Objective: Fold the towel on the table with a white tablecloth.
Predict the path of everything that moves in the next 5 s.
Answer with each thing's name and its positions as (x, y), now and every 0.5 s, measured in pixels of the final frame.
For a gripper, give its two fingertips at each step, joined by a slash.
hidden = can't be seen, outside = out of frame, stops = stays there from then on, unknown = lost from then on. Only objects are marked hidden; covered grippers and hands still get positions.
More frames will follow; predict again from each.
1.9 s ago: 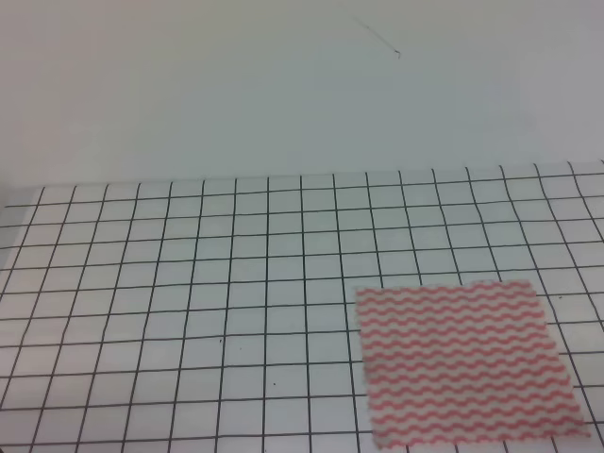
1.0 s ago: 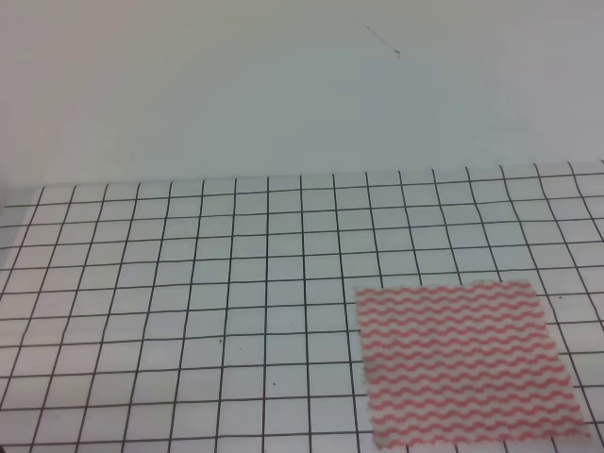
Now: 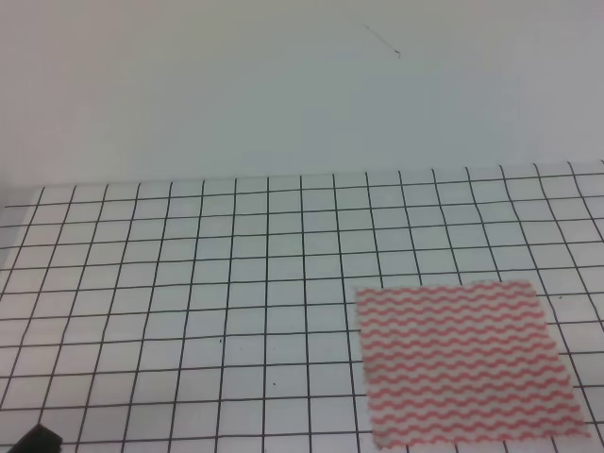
pink wavy striped towel: (466, 364) (466, 364) (466, 364) (466, 364) (466, 364) (466, 364) (466, 364) (466, 364) (466, 364) (463, 362) (455, 357)
robot's left gripper: outside (18, 440)/(18, 440) (16, 413)/(16, 413) (66, 339)/(66, 339) (142, 348)/(142, 348) (163, 350)/(163, 350) (166, 355)/(166, 355) (170, 365)/(171, 365) (172, 368)/(172, 368) stops
robot's right gripper: outside outside outside outside (602, 345)/outside (586, 376)/outside (573, 406)/outside (574, 429)/outside (574, 431)/outside (571, 439)/outside (588, 436)/(589, 436)

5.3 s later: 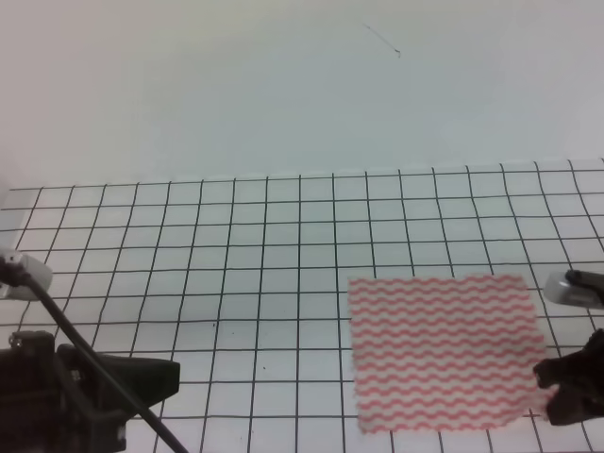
pink wavy striped towel: (450, 354) (448, 353) (452, 354) (453, 354) (453, 354) (452, 353) (449, 351) (445, 348) (441, 332) (438, 317) (437, 309)
robot's left gripper: (171, 372)/(171, 372) (173, 371)/(176, 372) (172, 359)/(187, 361) (183, 371)/(198, 374) (193, 367)/(209, 370) (194, 365)/(218, 367) (194, 365)/(218, 366) (193, 357)/(218, 360) (214, 322)/(238, 325) (280, 294)/(303, 299) (305, 278)/(328, 283)
robot's right gripper: (570, 421)/(570, 421) (547, 384)/(547, 384) (534, 330)/(540, 329) (544, 395)/(591, 392) (537, 400)/(601, 408) (542, 407)/outside (530, 407)/(576, 415) (536, 387)/(537, 388) (518, 331)/(518, 331) (502, 300)/(503, 300) (497, 274)/(504, 274)

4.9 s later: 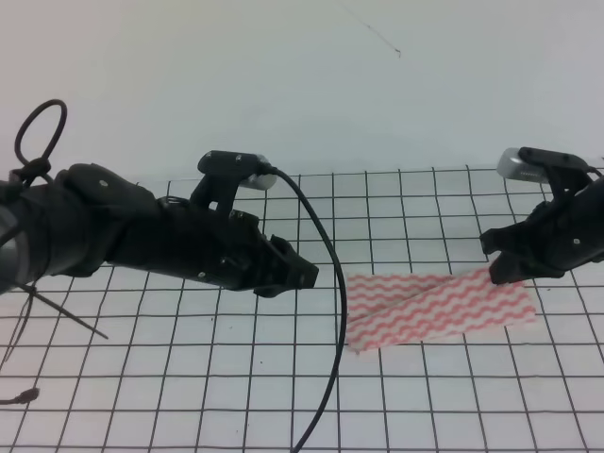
pink wavy striped towel: (437, 309) (436, 309) (436, 309) (436, 309) (436, 309) (436, 309) (436, 309) (432, 305) (428, 300) stops
robot's left gripper: (303, 278)/(326, 283) (312, 282)/(334, 286) (319, 289)/(334, 293) (316, 329)/(319, 331) (356, 332)/(370, 347) (419, 340)/(419, 341) (417, 358)/(418, 358) (393, 312)/(393, 312) (393, 294)/(393, 294) (387, 291)/(387, 291) (361, 258)/(361, 258)
robot's right gripper: (499, 275)/(502, 275) (478, 263)/(523, 264) (461, 276)/(466, 272) (426, 296)/(426, 295) (540, 232)/(541, 232) outside outside outside outside (581, 224)/(584, 223) (515, 263)/(540, 259)

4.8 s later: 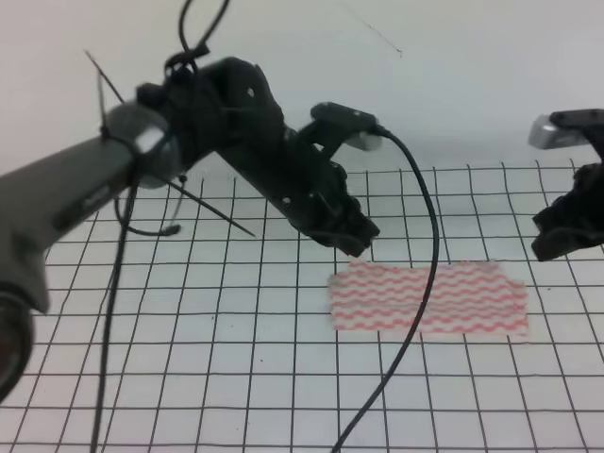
robot's left gripper: (378, 269)/(378, 269) (352, 259)/(353, 259) (357, 257)/(357, 257) (356, 255)/(356, 255) (357, 256)/(357, 256) (358, 260)/(358, 260) (360, 268)/(360, 268) (360, 268)/(361, 268) (360, 268)/(360, 268) (365, 265)/(365, 265) (385, 281)/(385, 281)
robot's right gripper: (539, 250)/(555, 246) (500, 261)/(527, 258) (495, 264)/(521, 262) (478, 272)/(501, 272) (484, 275)/(486, 275) (492, 267)/(492, 267) (503, 263)/(503, 263) (518, 273)/(518, 273) (523, 278)/(537, 275) (462, 251)/(468, 250) (435, 261)/(436, 261)

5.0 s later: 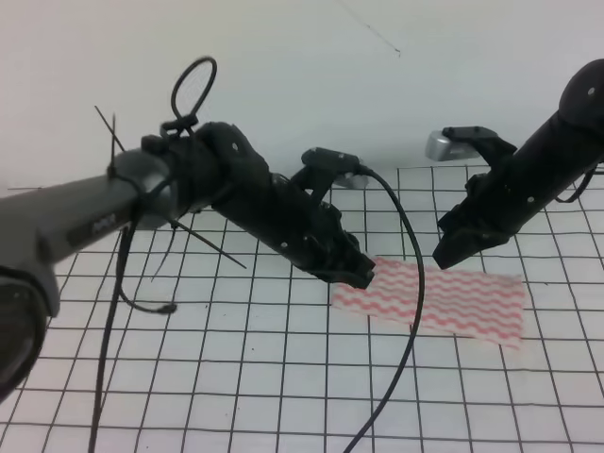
pink wavy striped towel: (429, 299) (429, 299) (429, 299) (429, 299) (429, 299) (429, 299) (428, 298) (430, 298) (447, 309) (438, 314) (426, 314)
robot's left gripper: (385, 281)/(385, 281) (391, 311)/(391, 311) (392, 288)/(392, 288) (313, 194)/(313, 194) (284, 230)/(284, 230) (299, 234)/(299, 234) (300, 241)/(300, 241) (301, 241)/(301, 241) (306, 237)/(306, 237) stops
robot's right gripper: (435, 261)/(436, 261) (439, 264)/(440, 264) (450, 251)/(450, 251) (499, 247)/(500, 247) (516, 317)/(528, 319) (492, 325)/(548, 347) (485, 327)/(536, 351) (496, 325)/(517, 334) (534, 350)/(536, 351) (513, 311)/(515, 311) (446, 313)/(448, 313)

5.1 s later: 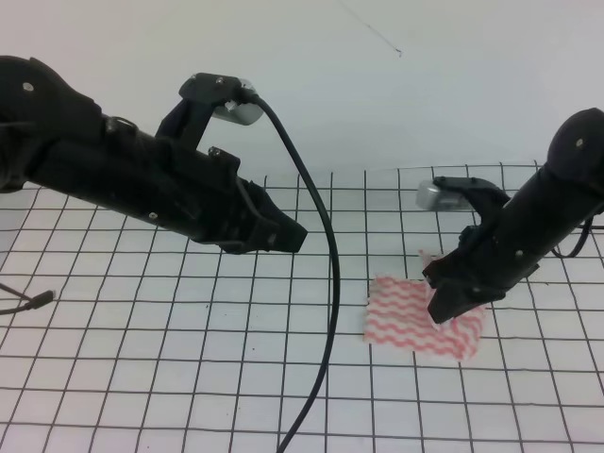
pink wavy striped towel: (425, 313) (416, 314) (412, 314) (411, 315) (411, 316) (411, 316) (407, 317) (406, 318) (406, 319) stops
robot's left gripper: (309, 240)/(309, 240) (309, 241)/(309, 241) (309, 243)/(309, 243) (308, 246)/(308, 246) (307, 247)/(307, 247) (302, 236)/(302, 236) (301, 231)/(301, 231) (301, 230)/(301, 230) (300, 229)/(300, 229) (300, 224)/(300, 224) (300, 222)/(300, 222)
robot's right gripper: (437, 316)/(439, 315) (406, 320)/(408, 320) (387, 319)/(393, 319) (364, 311)/(391, 308) (366, 288)/(383, 284) (380, 308)/(381, 308) (370, 327)/(371, 326) (394, 284)/(395, 284) (382, 328)/(383, 327) (416, 315)/(417, 315) (423, 330)/(423, 330)

